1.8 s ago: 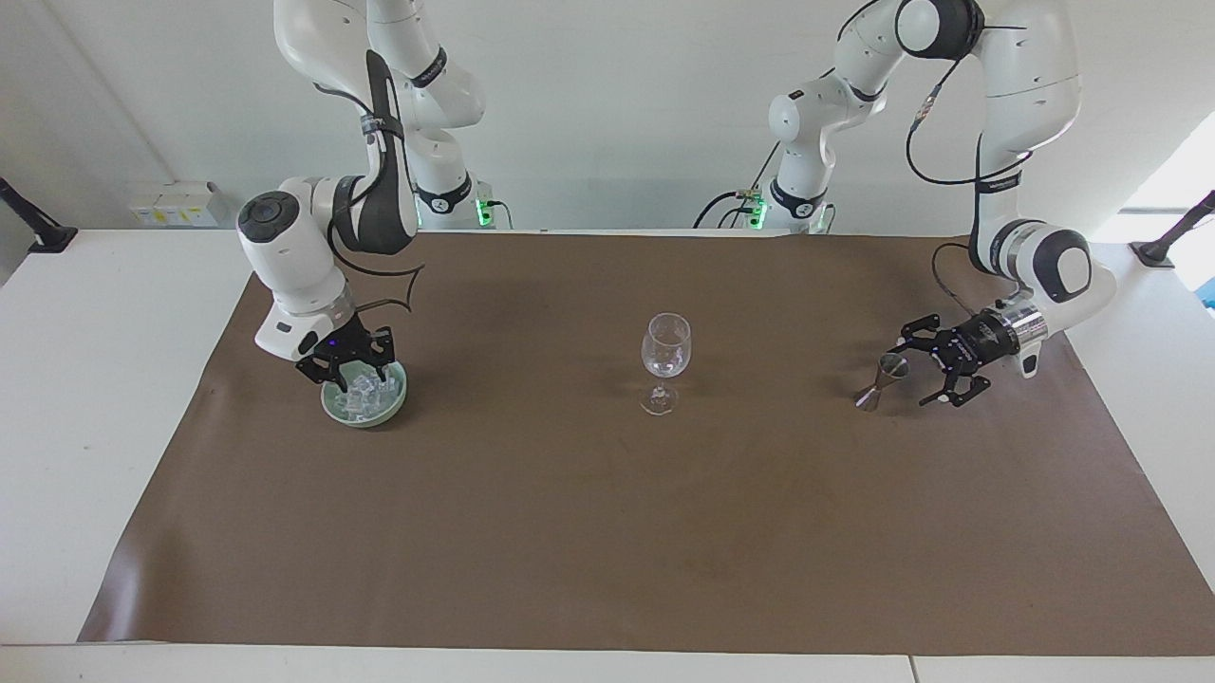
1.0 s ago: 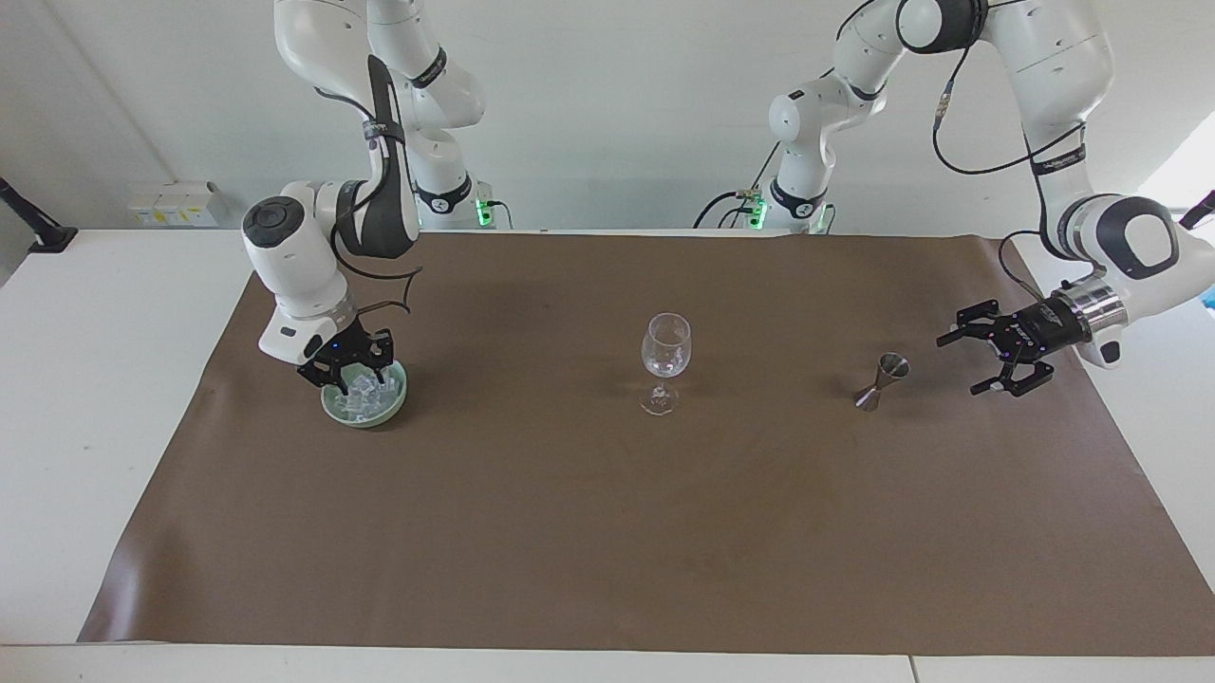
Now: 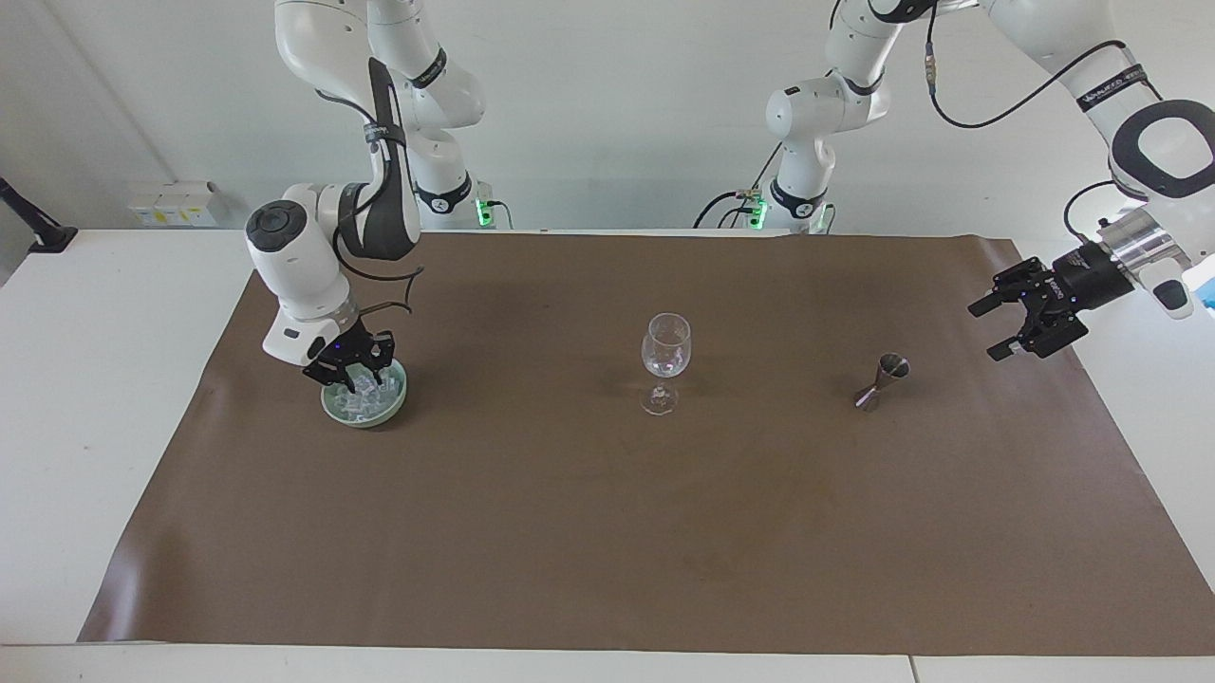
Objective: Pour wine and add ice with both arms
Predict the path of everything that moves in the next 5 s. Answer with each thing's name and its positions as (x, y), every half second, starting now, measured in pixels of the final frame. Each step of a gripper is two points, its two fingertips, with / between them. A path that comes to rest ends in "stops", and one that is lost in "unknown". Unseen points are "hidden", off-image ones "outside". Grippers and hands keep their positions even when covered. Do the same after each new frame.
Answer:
clear ice cube: (361, 379) (361, 379) (360, 379) (359, 376) (368, 364) (416, 360) (518, 353) (591, 332) (635, 322) (659, 319) (671, 325)
robot's left gripper: (994, 354)/(975, 314) (967, 344)/(968, 306) (969, 325)/(994, 300) (969, 286)/(1017, 278) (945, 252)/(1001, 249) (931, 241)/(988, 237) (938, 240)/(995, 236) (949, 241)/(1005, 237) (951, 238)/(1011, 239) stops
robot's right gripper: (353, 390)/(378, 382) (353, 389)/(377, 381) (359, 387)/(371, 383) (352, 382)/(365, 378) (360, 365)/(374, 364) (392, 358)/(405, 358) (517, 351)/(530, 353) (595, 329)/(608, 331) (635, 323)/(646, 326) (661, 312)/(672, 314) (669, 323)/(681, 326)

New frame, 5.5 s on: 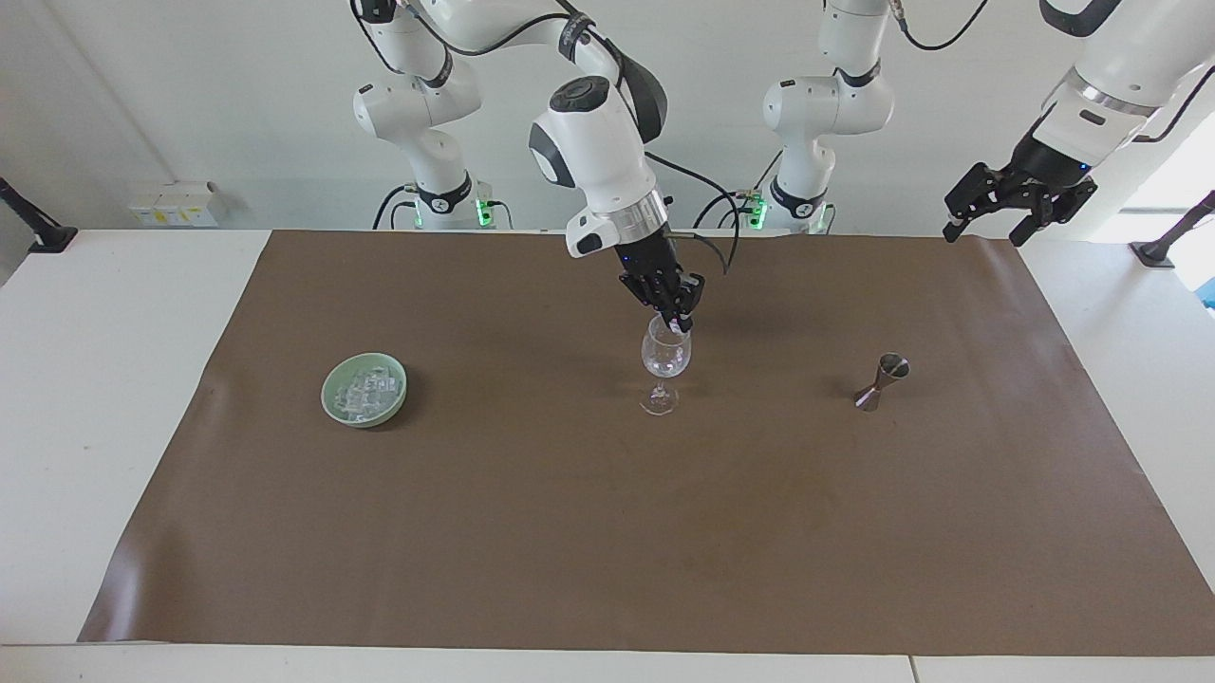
clear ice cube: (676, 326) (672, 328) (670, 330) (668, 330) (663, 356) stops
robot's right gripper: (675, 326)/(686, 329) (672, 328)/(683, 331) (670, 329)/(682, 332) (667, 330)/(680, 334) (664, 330)/(681, 334) (650, 322)/(670, 328) (563, 301)/(608, 316) (470, 313)/(525, 328) (407, 299)/(463, 316) (373, 278)/(430, 295) (320, 275)/(380, 291)

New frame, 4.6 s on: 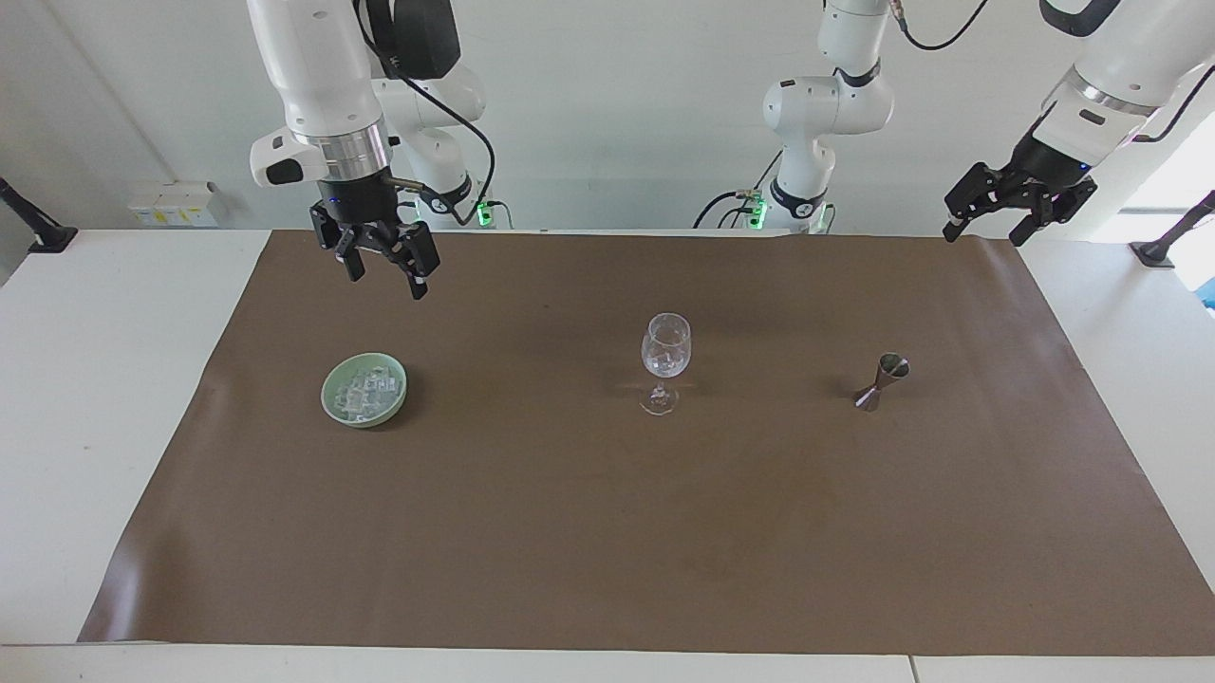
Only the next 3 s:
robot's right gripper: (361, 277)/(420, 294) (311, 274)/(370, 290) (275, 272)/(333, 287) (277, 271)/(336, 285) (276, 248)/(337, 261) stops

